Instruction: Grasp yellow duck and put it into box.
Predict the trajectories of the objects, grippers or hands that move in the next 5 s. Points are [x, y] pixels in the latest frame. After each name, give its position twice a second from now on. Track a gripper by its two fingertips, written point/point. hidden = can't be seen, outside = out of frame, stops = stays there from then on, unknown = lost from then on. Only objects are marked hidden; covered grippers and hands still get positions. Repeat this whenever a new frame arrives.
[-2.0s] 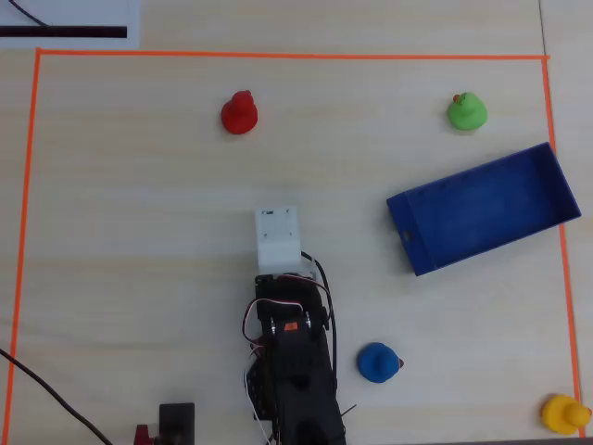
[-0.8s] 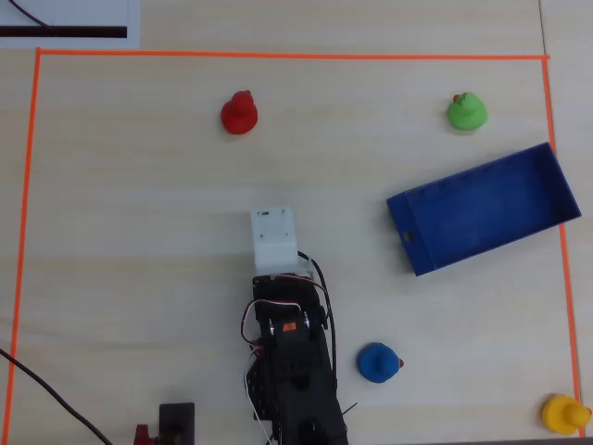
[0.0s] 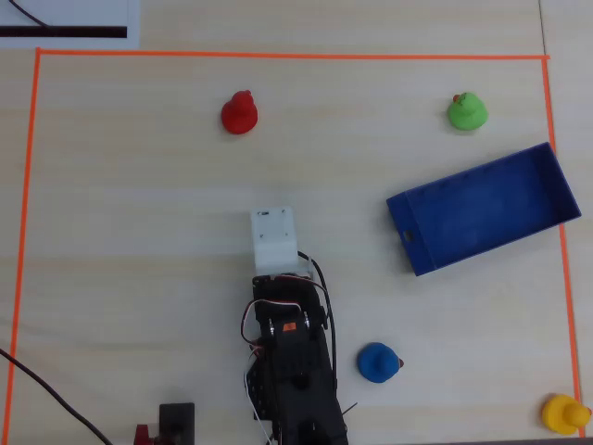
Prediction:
gripper: [280, 277]/[273, 278] [280, 277]/[273, 278] [280, 276]/[272, 276] [301, 245]/[288, 242] [347, 224]/[337, 217] [525, 228]/[516, 208] outside outside outside/[572, 390] [585, 443]/[580, 372] outside/[587, 375]

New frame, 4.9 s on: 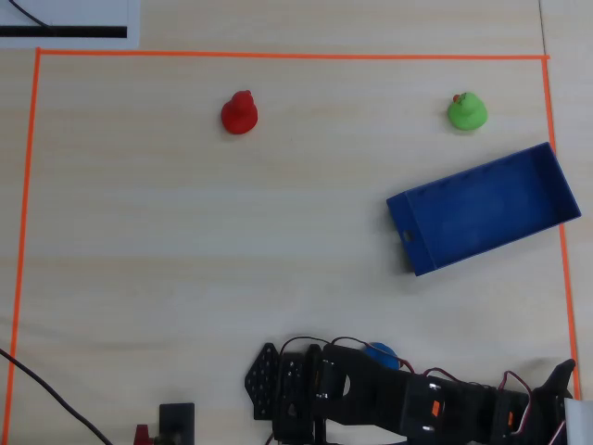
yellow rubber duck: hidden hidden hidden hidden [550, 270] [503, 238] [456, 206] [449, 205] [442, 206] stops
gripper: outside/[590, 376] [591, 443]/[578, 385] [580, 437]/[577, 428] outside [539, 268]/[537, 259] [465, 219]/[461, 212] [486, 208]/[475, 186] [489, 210]/[488, 207] [339, 231]/[339, 231] [298, 272]/[298, 272] [291, 275]/[291, 275]

